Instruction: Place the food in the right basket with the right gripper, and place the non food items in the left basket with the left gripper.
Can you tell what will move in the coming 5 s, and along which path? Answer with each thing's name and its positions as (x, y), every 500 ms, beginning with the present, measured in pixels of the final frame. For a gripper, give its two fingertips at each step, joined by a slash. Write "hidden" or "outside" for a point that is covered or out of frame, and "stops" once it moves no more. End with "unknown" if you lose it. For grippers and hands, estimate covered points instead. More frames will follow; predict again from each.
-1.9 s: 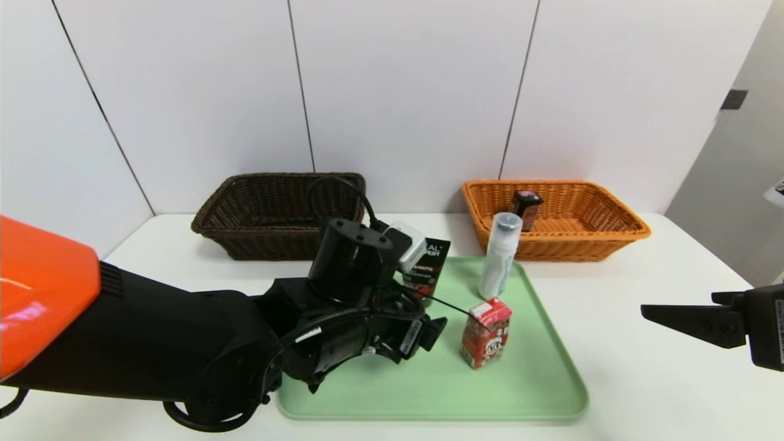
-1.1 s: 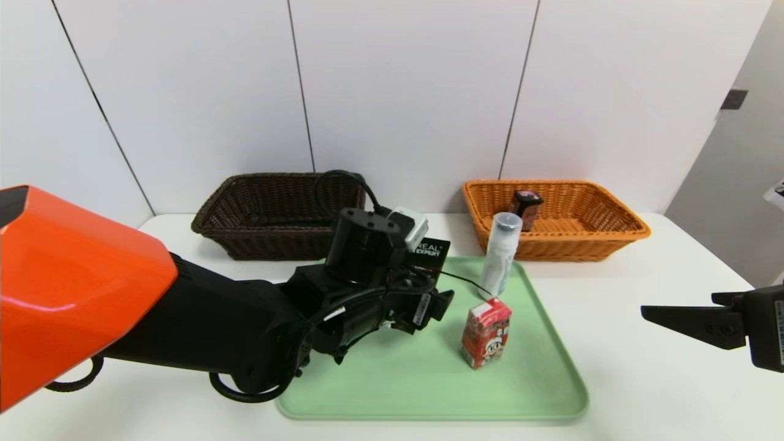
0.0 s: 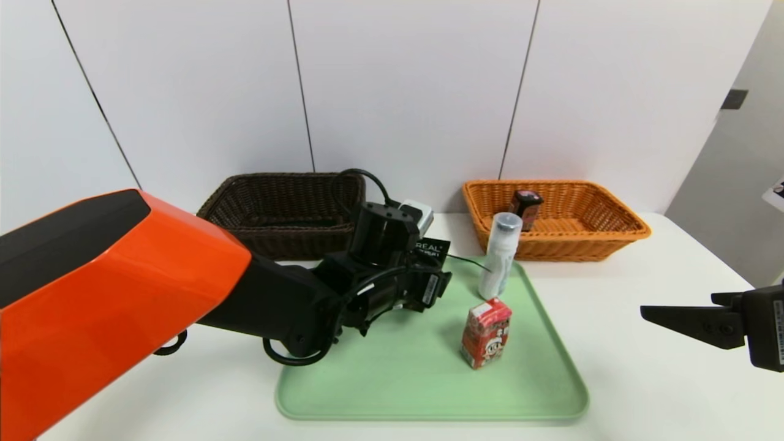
black face wash tube: (424, 271) (423, 265) (421, 254) (413, 219) (368, 173) (309, 144) (311, 174) (320, 194) (326, 194) stops
robot's left gripper: (403, 255)/(447, 276) (420, 260)/(429, 265) (419, 257)/(429, 262) (415, 221)/(426, 225) (374, 166)/(385, 169) (304, 148)/(314, 149) (309, 176)/(318, 177) (320, 195)/(329, 196) (315, 201)/(337, 205) (297, 186)/(334, 191) (264, 141)/(314, 146)
robot's right gripper: (645, 312)/(712, 298) (645, 313)/(711, 299) (645, 313)/(712, 299) (646, 312)/(713, 298) (647, 310)/(714, 296) (647, 310)/(714, 296) (645, 312)/(712, 298) (638, 313)/(704, 299) (627, 302)/(692, 290) (628, 303)/(693, 290) (633, 307)/(699, 294)

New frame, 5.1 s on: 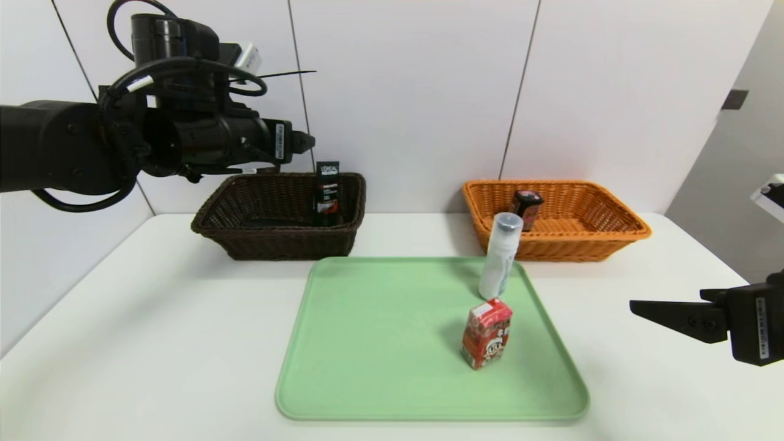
robot's left gripper: (258, 139)/(312, 144) (265, 161)/(325, 173) (266, 200)/(331, 223) (252, 237)/(315, 284) (237, 261)/(296, 321) (226, 264)/(287, 326) stops
robot's right gripper: (634, 307)/(700, 294) (634, 304)/(700, 292) (629, 297)/(694, 285) (580, 282)/(641, 265) (511, 298)/(569, 271) (469, 330)/(524, 294) (454, 345)/(506, 307) (450, 354)/(501, 316) (451, 357)/(502, 318) (461, 352)/(496, 325) (469, 346)/(490, 330)

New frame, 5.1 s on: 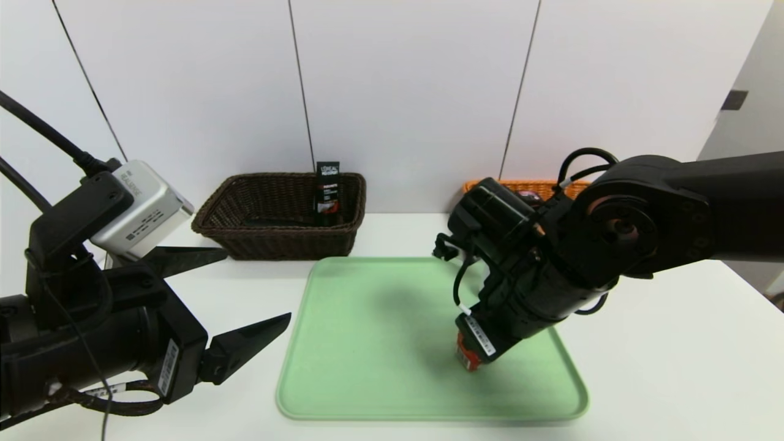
red milk carton: (480, 336) (499, 296) (553, 207) (591, 156) (591, 163) (572, 180) (559, 197) (554, 204) stops
robot's left gripper: (221, 263)/(283, 322) (216, 259)/(278, 318) (215, 256)/(278, 314) (216, 258)/(279, 315) (220, 262)/(281, 319) (222, 265)/(284, 321) (225, 271)/(285, 326) (225, 272)/(287, 326) (225, 265)/(288, 317) (236, 244)/(300, 292) (295, 205)/(361, 242)
robot's right gripper: (470, 345)/(490, 329) (485, 314)/(506, 298) (539, 202)/(563, 196) (591, 147)/(616, 147) (585, 161)/(607, 162) (565, 182)/(584, 184) (553, 195)/(570, 197) (546, 200)/(580, 202) (565, 170)/(613, 173) (627, 151)/(695, 158) (687, 194)/(768, 205)

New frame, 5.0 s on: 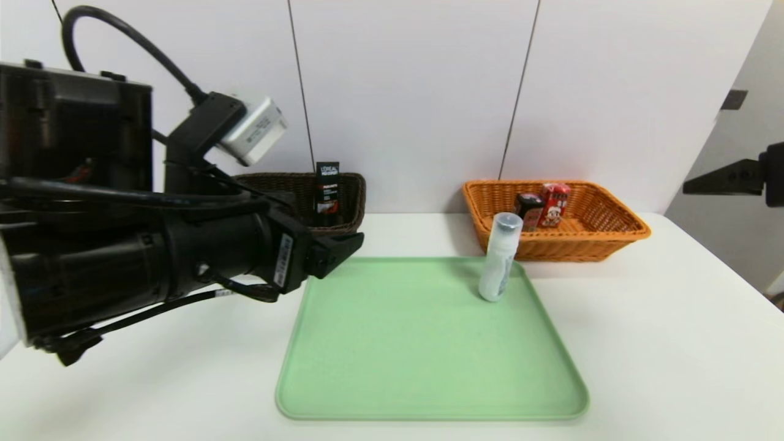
white bottle with clear cap: (500, 256) (500, 256) (500, 256) (500, 256) (500, 256) (500, 256) (501, 257) (511, 262) (509, 253) (491, 215) (416, 142)
robot's left gripper: (295, 205)/(361, 242) (389, 221)/(447, 264) (437, 231)/(492, 272) (452, 235)/(505, 275) (474, 238)/(528, 277) (484, 244)/(536, 281) (488, 257)/(528, 286) (496, 264)/(513, 276) (493, 260)/(510, 271) (490, 228)/(510, 240) (407, 151)/(428, 159)
robot's right gripper: (687, 194)/(768, 205) (726, 209)/outside (733, 210)/outside (730, 211)/outside (729, 214)/outside (733, 216)/outside (734, 216)/outside (732, 219)/outside (730, 219)/outside (728, 219)/outside (724, 219)/outside

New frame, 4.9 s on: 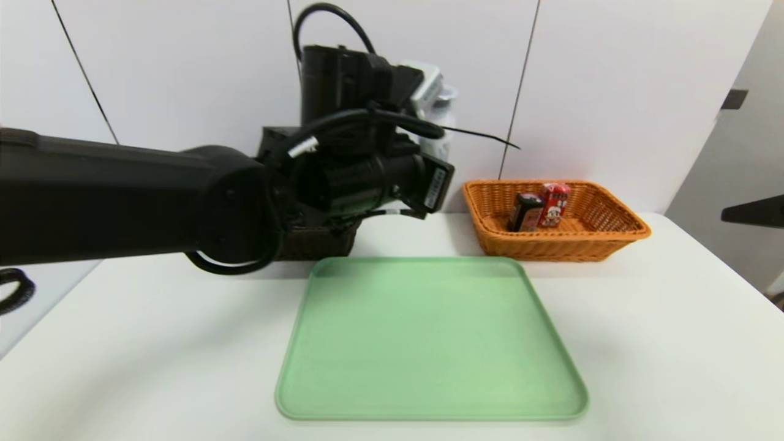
white bottle with clear cap: (431, 145) (313, 123) (262, 141) (251, 171) (257, 184) (264, 186) stops
robot's left gripper: (424, 161)/(445, 170) (299, 125)/(317, 129) (246, 156)/(263, 158) (249, 181)/(265, 182) (253, 199)/(268, 201) (243, 196)/(276, 198) (218, 157)/(264, 160) (187, 121)/(247, 125) (132, 134)/(207, 142) (41, 201)/(130, 212) outside/(69, 321)
robot's right gripper: (725, 219)/outside (721, 220)/outside (721, 220)/outside (722, 219)/outside (721, 219)/outside (720, 218)/outside (722, 217)/outside (715, 206)/outside (734, 217)/outside (781, 268)/outside outside

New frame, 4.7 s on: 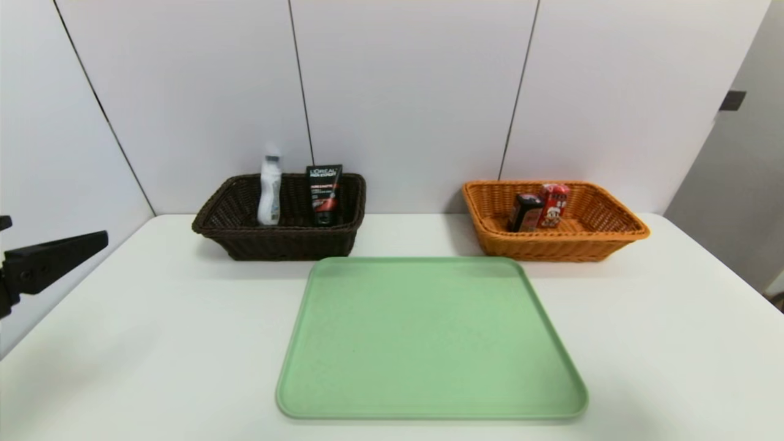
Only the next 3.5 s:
robot's left gripper: (11, 233)/(104, 244) outside/(58, 362) outside outside outside outside outside outside

